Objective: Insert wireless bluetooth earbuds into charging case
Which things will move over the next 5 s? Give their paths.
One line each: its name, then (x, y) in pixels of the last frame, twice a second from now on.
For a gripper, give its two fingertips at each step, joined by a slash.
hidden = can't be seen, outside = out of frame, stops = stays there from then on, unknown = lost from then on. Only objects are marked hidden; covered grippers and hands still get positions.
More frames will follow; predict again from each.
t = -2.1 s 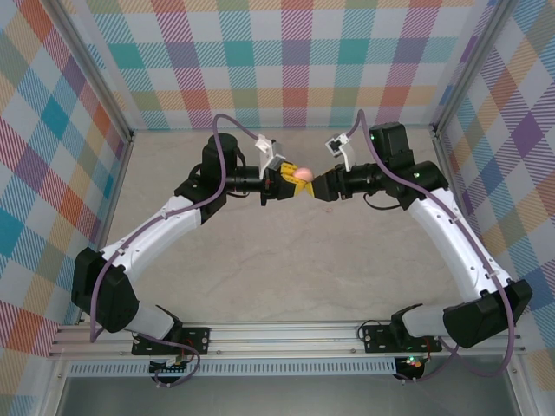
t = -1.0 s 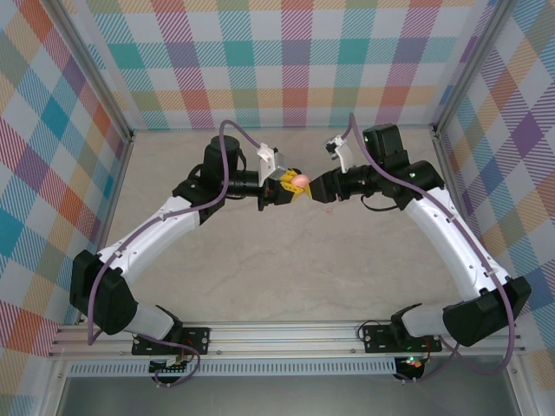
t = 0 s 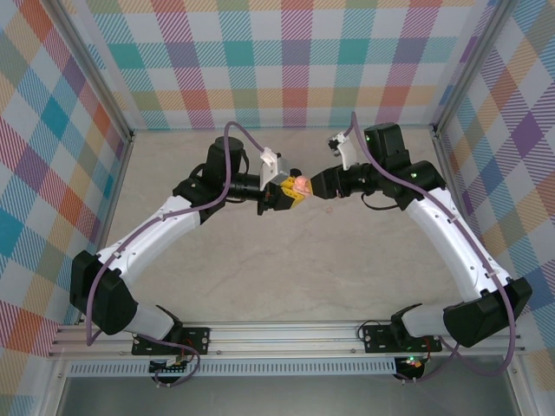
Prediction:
robot's right gripper: (312, 182)/(323, 177) (315, 177)/(328, 171) (321, 172)/(335, 166) (323, 170)/(338, 165) (342, 169)/(358, 171) (338, 183)/(348, 185) (343, 184)/(345, 184) (340, 189)/(342, 190) (341, 196)/(343, 197) (343, 195)/(348, 196) (336, 191)/(346, 194)

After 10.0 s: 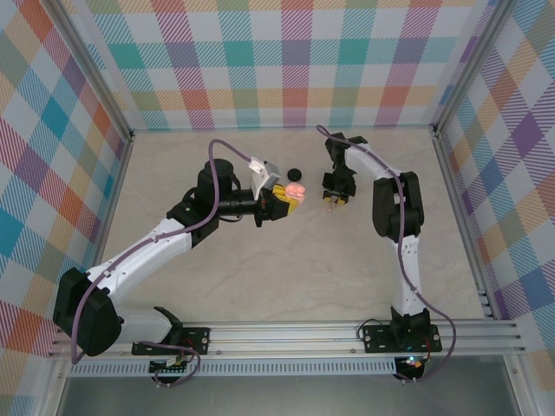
pink earbud: (334, 201) (334, 201) (334, 201) (332, 194) (331, 187) (330, 180) (318, 176) (307, 172) (299, 177) (296, 179) (296, 180)
robot's left gripper: (293, 195)/(295, 200) (293, 195)/(295, 200) (293, 195)/(295, 200) (291, 193)/(294, 197) (291, 193)/(295, 196) (292, 191)/(296, 194) (294, 188)/(297, 191) (296, 185)/(299, 190) (299, 187)/(302, 192) stops
robot's right gripper: (332, 199)/(340, 201) (333, 200)/(340, 201) (334, 200)/(339, 201) (335, 197)/(340, 199) (330, 181)/(335, 183) (328, 172)/(333, 174) (322, 165)/(327, 166) (311, 164)/(316, 164) (303, 167)/(308, 167) stops

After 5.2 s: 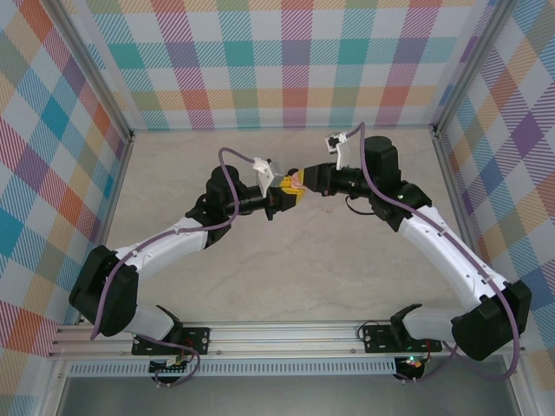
pink earbud: (296, 180) (296, 180) (296, 180) (296, 180) (296, 181) (295, 182) (292, 185) (287, 189) stops
robot's left gripper: (300, 184)/(303, 189) (301, 183)/(303, 189) (301, 184)/(303, 189) (300, 184)/(303, 189) (300, 185)/(302, 190) (300, 183)/(302, 188) (295, 185)/(297, 190) (289, 190)/(292, 195) stops
robot's right gripper: (301, 171)/(306, 170) (300, 171)/(305, 170) (299, 172)/(304, 171) (298, 174)/(303, 173) (296, 178)/(304, 176) (306, 174)/(315, 172) (337, 169)/(349, 169) (326, 193)/(333, 194) (325, 193)/(328, 194) (324, 200)/(328, 200) (323, 203)/(327, 203)

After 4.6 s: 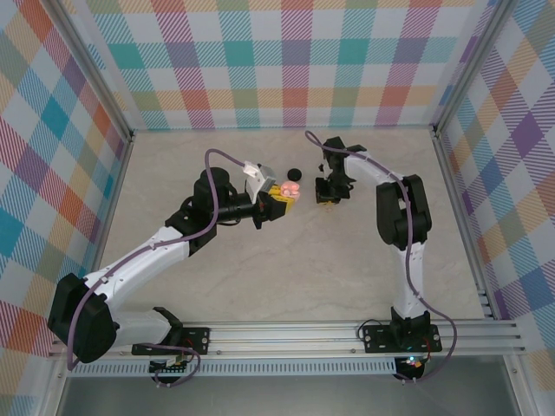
robot's right gripper: (323, 202)/(327, 202) (323, 204)/(327, 204) (321, 208)/(325, 207) (321, 216)/(325, 215) (324, 212)/(333, 210) (327, 210)/(339, 212) (328, 210)/(336, 211) (325, 209)/(332, 209) stops

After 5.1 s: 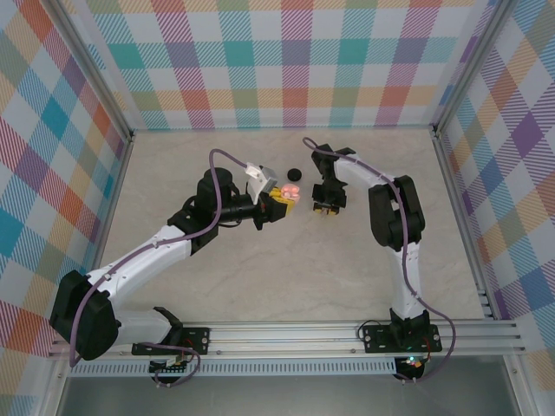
robot's right gripper: (322, 210)/(331, 212) (323, 211)/(330, 212) (324, 213)/(329, 212) (319, 214)/(330, 212) (320, 212)/(330, 212) (322, 211)/(331, 212) (323, 211)/(329, 212) (325, 211)/(330, 211) (330, 201)/(335, 201) (330, 185)/(336, 185) (323, 177)/(329, 176)

